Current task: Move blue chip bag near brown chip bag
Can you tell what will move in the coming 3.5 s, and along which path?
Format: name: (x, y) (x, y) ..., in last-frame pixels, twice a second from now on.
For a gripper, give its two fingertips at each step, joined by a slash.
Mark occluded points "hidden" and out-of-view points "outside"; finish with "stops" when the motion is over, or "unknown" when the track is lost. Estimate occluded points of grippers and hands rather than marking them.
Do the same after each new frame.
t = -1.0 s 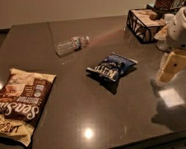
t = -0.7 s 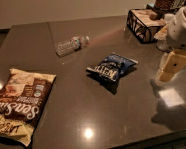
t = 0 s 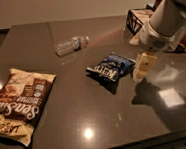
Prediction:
blue chip bag: (112, 67) (112, 67) (112, 67) (106, 68) (99, 68) (86, 68) (72, 69) (62, 70)
robot gripper: (136, 81)/(137, 63) (124, 80)/(125, 62) (112, 80)/(113, 62) (105, 75)/(104, 63) (97, 69)/(96, 65) (83, 70)/(82, 65) (70, 70)/(68, 65) (61, 71)/(59, 65)

